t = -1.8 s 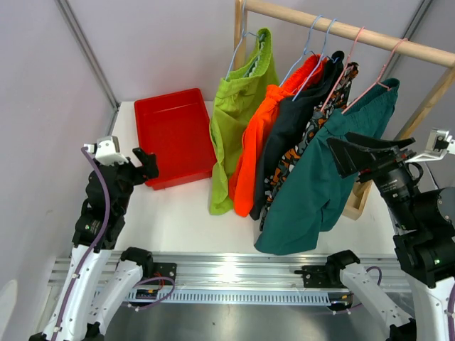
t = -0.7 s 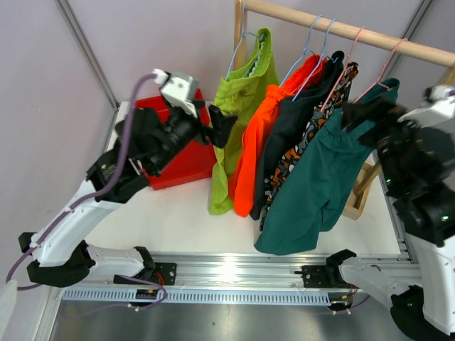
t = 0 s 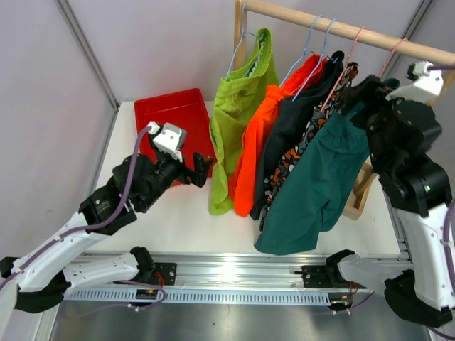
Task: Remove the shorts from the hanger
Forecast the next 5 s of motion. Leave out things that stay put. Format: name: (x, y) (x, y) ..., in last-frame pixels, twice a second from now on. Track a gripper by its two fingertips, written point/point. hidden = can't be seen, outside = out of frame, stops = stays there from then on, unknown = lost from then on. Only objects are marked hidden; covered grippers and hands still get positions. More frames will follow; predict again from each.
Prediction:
teal shorts: (323, 174) (323, 174) (323, 175) (328, 174) (339, 167) (339, 169) (340, 170) (331, 182) (322, 198) (312, 205) (305, 234)
orange camouflage shorts: (304, 148) (304, 148) (304, 148) (305, 153) (307, 158) (307, 158) (307, 158) (307, 156) (304, 158) (305, 154) (302, 157)
pink wire hanger: (371, 90) (371, 90) (371, 90) (368, 89) (381, 84) (376, 90) (375, 96) (370, 112) (369, 133) (381, 149) (376, 118)
robot's left gripper: (185, 144)/(213, 158) (183, 153)/(210, 167) (184, 154)/(211, 168) (189, 156)/(214, 171) (255, 155)/(278, 181) (330, 180)/(348, 212) (346, 186)/(358, 207) (330, 223)/(330, 223) (320, 265)/(320, 265) (333, 177)/(333, 177) (289, 269)/(289, 269)
robot's right gripper: (347, 88)/(374, 100) (352, 79)/(374, 91) (352, 92)/(363, 98) (359, 97)/(359, 97) (377, 94)/(377, 94) (369, 98)/(369, 98) (369, 103)/(369, 103) (368, 107)/(368, 107) (365, 124)/(365, 124) (376, 143)/(376, 143) (373, 109)/(373, 109)

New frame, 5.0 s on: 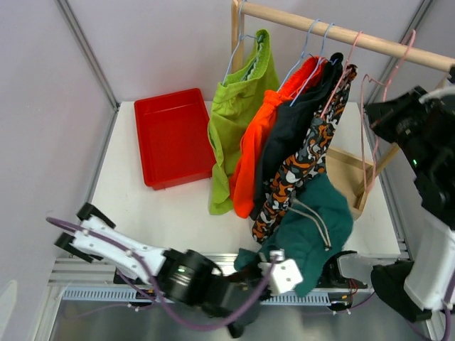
teal shorts: (304, 238) (233, 240) (182, 203) (160, 161) (166, 145) (172, 144) (175, 148) stops
pink wire hanger: (375, 114) (394, 93) (382, 99) (374, 103) (376, 101) (377, 101) (378, 102) (381, 103) (383, 102) stops
robot's left gripper: (281, 269)/(281, 269) (209, 208)/(209, 208) (144, 142)/(144, 142) (135, 78)/(135, 78) (134, 36)/(134, 36) (152, 75)/(177, 74) (129, 86)/(158, 81) (131, 139)/(160, 136) (138, 153)/(166, 151) (140, 153)/(168, 151) (149, 153)/(176, 154)
robot's right gripper: (372, 106)/(372, 106) (388, 85)/(388, 85) (373, 98)/(373, 98) (370, 103)/(370, 103) (355, 109)/(370, 121) (354, 118)/(376, 136) (372, 122)/(396, 141) (366, 82)/(385, 100) (321, 74)/(341, 89) (320, 86)/(329, 93) (321, 89)/(321, 89)

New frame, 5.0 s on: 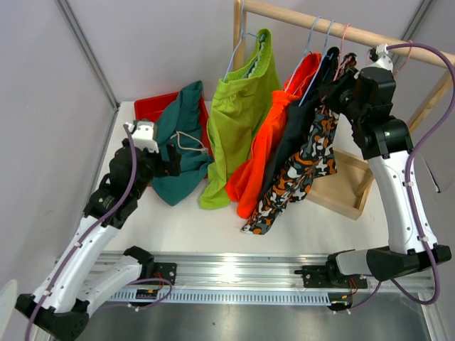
orange camouflage shorts: (301, 160) (316, 158) (323, 159) (324, 163) (324, 167) (321, 169) (315, 173) (303, 185) (289, 205) (248, 216) (194, 221)
bright orange shorts: (273, 138) (273, 137) (272, 136) (272, 136) (272, 136) (272, 136) (272, 136) (271, 134) (271, 134) (269, 129) (269, 129)
pink wire hanger: (384, 99) (381, 102) (379, 102) (376, 102) (374, 101) (370, 97) (380, 94) (376, 95) (381, 96) (382, 98) (384, 101)
pink wire hanger: (338, 72) (358, 79) (365, 85) (362, 91) (359, 99) (353, 114) (346, 137) (332, 128) (341, 119) (353, 108) (359, 91)
robot's left gripper: (152, 152)/(179, 154) (226, 145)/(246, 169) (302, 184)/(313, 215) (323, 181)/(334, 210) (322, 195)/(322, 195) (295, 244)/(295, 244) (314, 188)/(314, 188) (290, 171)/(290, 171) (271, 217)/(271, 217) (203, 208)/(203, 208) (171, 152)/(171, 152)
robot's right gripper: (322, 88)/(322, 88) (349, 84)/(349, 84) (344, 98)/(344, 98) (344, 104)/(344, 104) (341, 105)/(341, 105) (341, 108)/(341, 108) (334, 136)/(334, 136) (322, 122)/(322, 122) (328, 113)/(328, 113) (345, 102)/(345, 102) (347, 86)/(347, 86)

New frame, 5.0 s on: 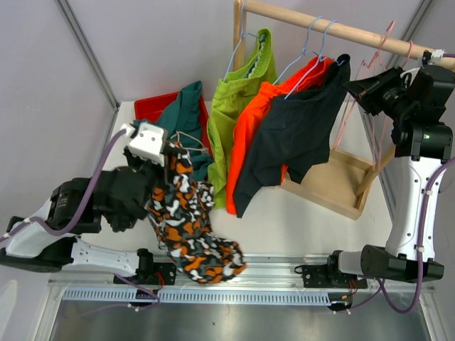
orange camouflage shorts: (188, 222) (148, 160) (169, 141) (179, 144) (181, 148) stops
black shorts: (292, 134) (292, 136) (292, 136) (292, 136) (292, 136) (292, 135) (294, 133) (300, 131) (302, 129) (295, 136) (288, 149)
pink wire hanger: (384, 102) (378, 99) (389, 89) (381, 105) (383, 103) (381, 101) (382, 98) (376, 101) (370, 96) (373, 98) (376, 99)
pink wire hanger: (359, 89) (354, 97) (359, 92) (352, 99) (351, 96) (346, 95) (335, 89) stops
blue wire hanger: (316, 67) (316, 67) (316, 67) (316, 67) (316, 67) (316, 65) (318, 63) (325, 60) (330, 52) (332, 62) (329, 72)
robot's left gripper: (167, 148)/(167, 148) (126, 78)/(126, 78) (163, 49)/(163, 49) (153, 75)/(180, 75) (134, 120)/(164, 119) (143, 145)/(171, 145) (146, 148)/(173, 148) (162, 144)/(190, 149) (215, 139)/(236, 160) (270, 147)/(285, 173) (275, 156)/(275, 156)
robot's right gripper: (347, 85)/(347, 85) (342, 98)/(343, 98) (329, 116)/(341, 135) (339, 120)/(355, 134) (329, 80)/(342, 96) (300, 69)/(311, 82) (296, 76)/(296, 76) (305, 71)/(305, 71) (306, 64)/(306, 64) (303, 74)/(303, 74) (302, 85)/(302, 85)

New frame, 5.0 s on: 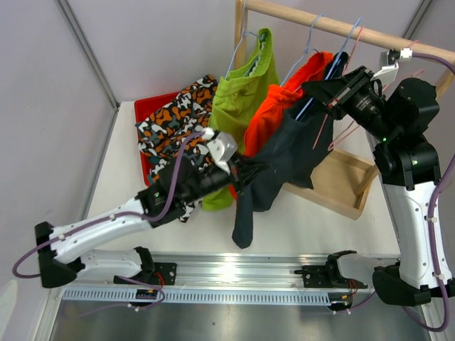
black shorts: (287, 151) (279, 174) (276, 183) (272, 195) (188, 219) (165, 179) (170, 144) stops
bright orange shorts: (275, 126) (275, 126) (277, 126) (279, 125) (278, 133) (280, 134) (281, 135) (281, 135) (281, 135) (282, 136) (285, 141)
pink wire hanger: (377, 99) (377, 99) (378, 102) (380, 101) (389, 98) (390, 96) (387, 95) (386, 95) (390, 96) (395, 96) (391, 95)
pink wire hanger: (338, 89) (340, 89) (347, 89) (340, 89) (338, 85) (336, 85) (342, 85) stops
blue wire hanger: (328, 72) (320, 92) (316, 106) (315, 82) (321, 65) (319, 76) (320, 80) (321, 80) (321, 80) (323, 82) (331, 85)
robot's left gripper: (270, 164)/(270, 164) (251, 210)/(251, 210) (273, 157)/(273, 157) (254, 188)/(254, 188) (167, 165)/(167, 165) (149, 118)/(149, 118) (130, 40)/(130, 40) (162, 91)/(186, 90) (119, 103)/(149, 98) (134, 145)/(161, 142) (138, 145)/(164, 143)
robot's right gripper: (304, 84)/(304, 84) (309, 81)/(309, 81) (303, 98)/(303, 98) (302, 71)/(302, 71) (308, 56)/(308, 56) (309, 73)/(309, 73) (315, 83)/(313, 104) (333, 89)/(331, 106) (336, 35)/(332, 50) (290, 47)/(297, 63) (293, 63)/(306, 77)

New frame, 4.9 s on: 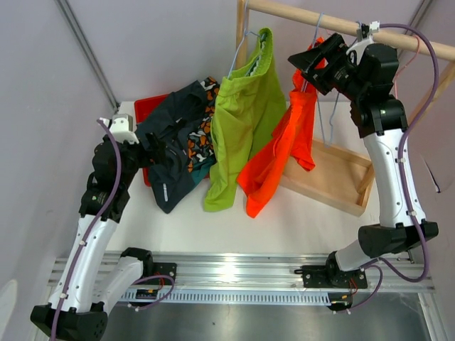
blue wire hanger: (328, 84) (338, 87) (334, 87) (335, 87) (326, 84) (324, 84) (324, 84) (325, 83) (331, 84) (336, 85) (337, 85)
blue wire hanger: (311, 57) (309, 57) (310, 57) (310, 57) (307, 56) (304, 54) (304, 53) (305, 52) (302, 69) (308, 73) (311, 75)
robot's left gripper: (137, 145)/(164, 142) (138, 144)/(165, 142) (140, 145)/(166, 143) (141, 146)/(167, 145) (155, 144)/(180, 147) (214, 135)/(238, 146) (271, 126)/(292, 142) (293, 134)/(293, 134) (282, 171)/(282, 171) (283, 186)/(283, 186) (276, 108)/(277, 108)
robot's right gripper: (291, 58)/(303, 73) (295, 63)/(309, 77) (304, 59)/(319, 72) (294, 65)/(310, 76) (295, 70)/(295, 70) (293, 68)/(293, 68) (294, 66)/(294, 66) (296, 64)/(296, 64) (295, 70)/(295, 70) (301, 64)/(301, 64) (304, 67)/(304, 67)

